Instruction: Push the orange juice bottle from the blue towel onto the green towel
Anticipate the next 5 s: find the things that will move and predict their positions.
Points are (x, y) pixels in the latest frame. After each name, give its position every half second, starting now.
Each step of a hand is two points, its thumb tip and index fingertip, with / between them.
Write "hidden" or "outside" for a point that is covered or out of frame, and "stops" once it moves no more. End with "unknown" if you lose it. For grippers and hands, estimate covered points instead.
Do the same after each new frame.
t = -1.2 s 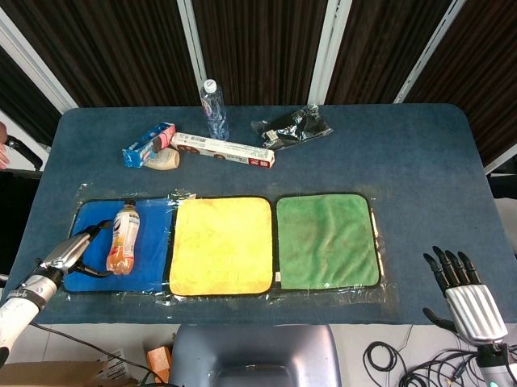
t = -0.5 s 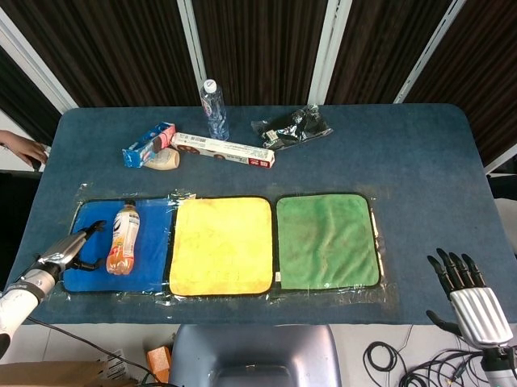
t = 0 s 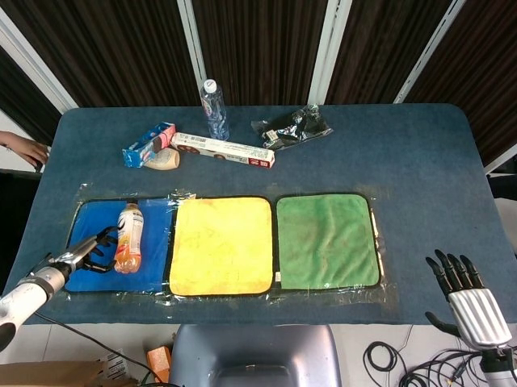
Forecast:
orange juice bottle: (129, 238) (153, 231) (156, 231) (164, 238) (164, 243) (165, 244) (190, 247) (207, 249) (223, 251) (233, 252) (244, 252)
left robot hand: (115, 261)/(120, 228) (136, 248)/(137, 220) (141, 221)/(134, 201) (152, 229)/(150, 206) (151, 243)/(152, 218) (150, 255)/(153, 229) (168, 256)/(173, 231) (179, 271)/(190, 238) (192, 283)/(204, 246) (206, 283)/(215, 249) (220, 279)/(227, 247)
human hand: (36, 167)/(46, 163) outside outside outside outside (49, 148)/(54, 141) (52, 139)/(56, 134) stops

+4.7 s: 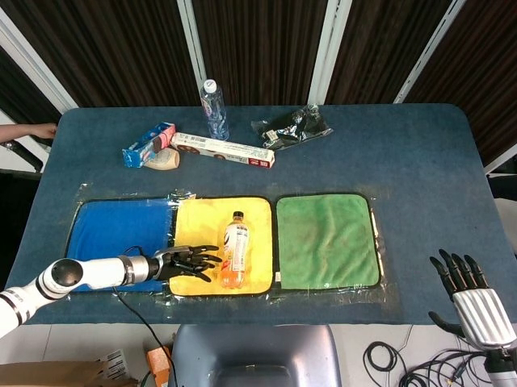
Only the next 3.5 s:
orange juice bottle: (235, 252) (250, 252) (262, 252) (272, 252) (286, 252) (302, 252) (319, 252) (323, 252)
left robot hand: (211, 281)/(219, 248) (226, 278)/(232, 245) (241, 276)/(245, 244) (253, 277)/(258, 244) (267, 278)/(271, 246) (285, 282)/(289, 250) (302, 285)/(306, 253) (298, 272)/(305, 242)
right robot hand: (430, 313)/(431, 258) (430, 314)/(432, 259) (431, 316)/(432, 260) (433, 317)/(435, 261) (437, 317)/(440, 260) (442, 320)/(448, 262) (451, 321)/(462, 263) (453, 320)/(463, 262)

